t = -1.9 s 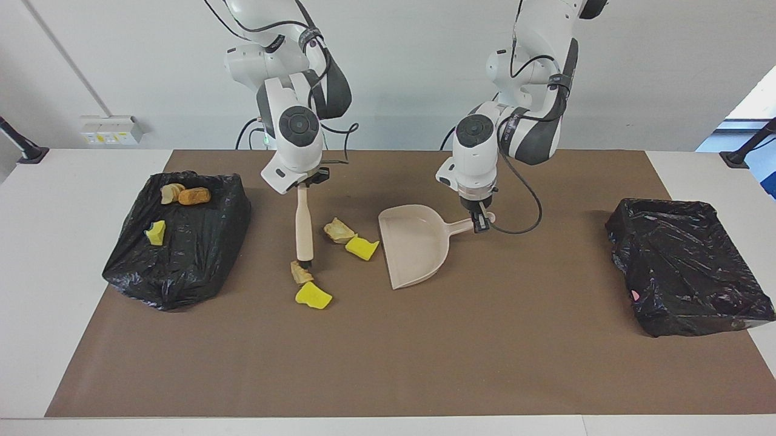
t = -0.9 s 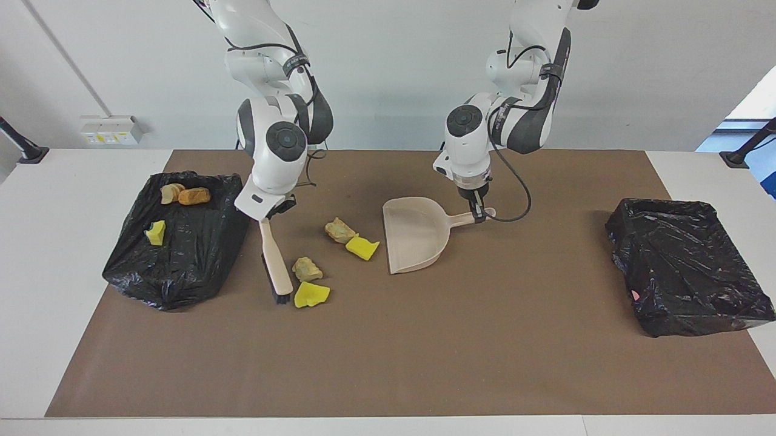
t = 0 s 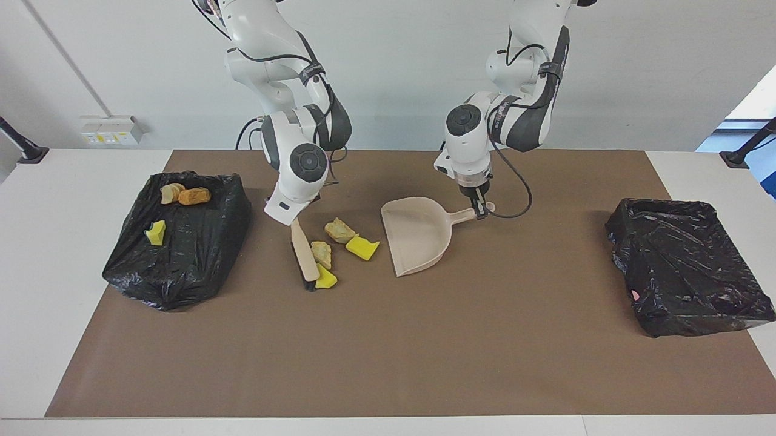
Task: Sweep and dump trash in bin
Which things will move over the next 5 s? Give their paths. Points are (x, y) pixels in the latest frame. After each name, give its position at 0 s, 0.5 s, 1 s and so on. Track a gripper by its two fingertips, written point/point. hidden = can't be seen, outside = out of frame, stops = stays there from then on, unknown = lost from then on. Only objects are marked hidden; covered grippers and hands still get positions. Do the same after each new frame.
beige hand brush: (303, 253) (319, 234) (365, 220) (370, 209) (357, 200) (338, 195) (354, 195) (388, 192) (379, 197) (373, 194) (384, 184)
beige dustpan: (420, 234) (420, 232) (422, 228) (420, 228) (420, 228) (423, 224) (423, 219) (426, 218) (430, 224) (439, 229) (469, 231)
yellow scrap: (323, 277) (337, 259) (385, 245) (401, 243) (410, 241) (413, 237) (413, 232) (418, 232) (424, 237) (434, 244) (465, 247)
yellow scrap: (361, 248) (364, 246) (407, 234) (421, 230) (429, 226) (431, 223) (432, 218) (437, 219) (442, 224) (452, 231) (484, 234)
tan bread piece: (339, 230) (351, 223) (375, 207) (370, 209) (367, 210) (367, 210) (377, 210) (406, 210) (414, 218) (422, 224) (451, 225)
tan and orange bread piece: (320, 254) (335, 238) (382, 224) (398, 219) (408, 214) (411, 210) (412, 206) (422, 203) (429, 208) (438, 214) (467, 216)
robot's left gripper: (477, 208)/(480, 219) (476, 209)/(480, 220) (476, 206)/(482, 221) (476, 211)/(479, 219) (474, 213)/(477, 222) (478, 209)/(481, 218) (477, 201)/(479, 209) (479, 201)/(482, 209) (485, 207)/(488, 215) (494, 213)/(497, 222) (527, 218)/(531, 227)
robot's right gripper: (285, 209)/(294, 207) (303, 192)/(312, 191) (351, 184)/(359, 182) (379, 176)/(387, 174) (338, 154)/(347, 153) (329, 152)/(338, 153) (357, 157)/(365, 157) (393, 155)/(400, 154) (377, 162)/(385, 161) (364, 159)/(373, 158) (383, 151)/(391, 150)

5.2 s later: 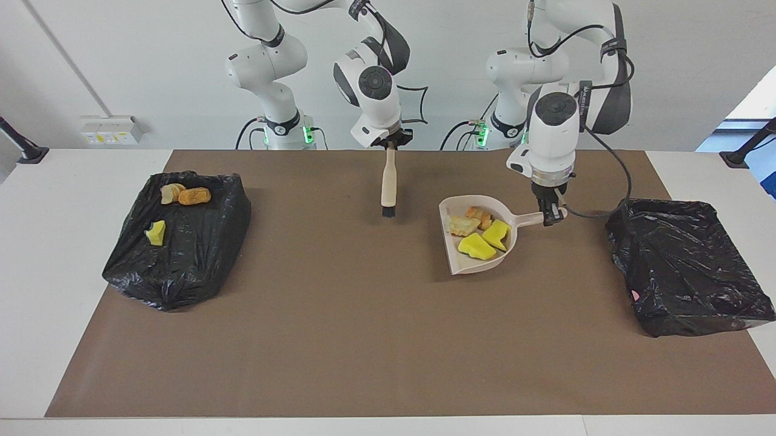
beige dustpan: (481, 231) (555, 228) (648, 212) (704, 224) (733, 229) (752, 222) (760, 210) (748, 218) (674, 243) (582, 267) (505, 285)
yellow scrap: (477, 247) (556, 243) (653, 227) (705, 238) (719, 247) (702, 252) (702, 251) (695, 248) hidden (695, 248) (695, 248)
yellow scrap: (496, 235) (573, 228) (669, 212) (725, 223) (737, 227) (700, 225) (695, 228) (697, 228) hidden (697, 228) (697, 228)
tan bread piece: (462, 225) (534, 222) (623, 207) (670, 219) (676, 228) (646, 233) (646, 233) (646, 233) hidden (646, 233) (646, 233)
tan and orange bread piece: (479, 217) (547, 212) (635, 197) (691, 210) (702, 216) (664, 228) (665, 228) (666, 228) hidden (666, 228) (666, 228)
robot's left gripper: (545, 216)/(549, 225) (621, 200)/(628, 209) (718, 182)/(729, 191) outside outside outside outside outside (743, 186)/(757, 195) (624, 205)/(637, 212) (529, 221)/(541, 226)
robot's right gripper: (387, 148)/(395, 148) (392, 146)/(399, 146) (388, 147)/(396, 147) (387, 148)/(396, 148) (386, 148)/(396, 149) (376, 152)/(404, 152) (347, 175)/(380, 176) (274, 183)/(313, 185) (221, 142)/(264, 148) (164, 106)/(210, 110) (164, 117)/(208, 121)

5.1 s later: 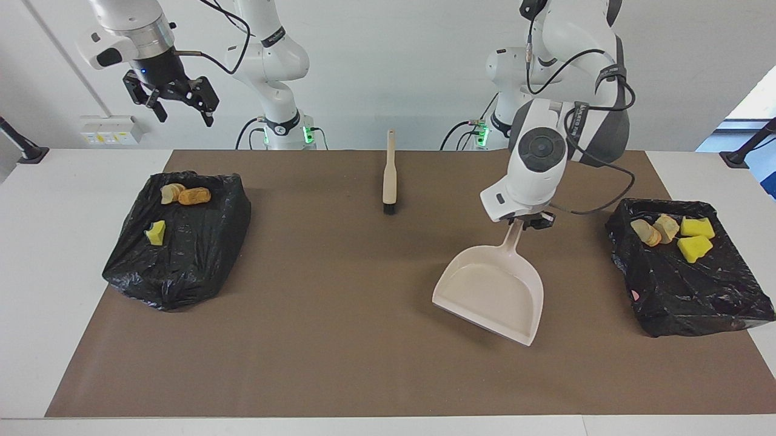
beige dustpan: (492, 288) (454, 293) (420, 293) (398, 292) (388, 290) stops
robot's left gripper: (514, 223)/(526, 227) (456, 229)/(467, 230) (418, 231)/(429, 231) (395, 234)/(405, 235) (382, 228)/(400, 230) (376, 226)/(407, 230) (412, 217)/(447, 217) (472, 202)/(511, 203) (534, 178)/(576, 182) (580, 164)/(624, 167) (593, 163)/(636, 166)

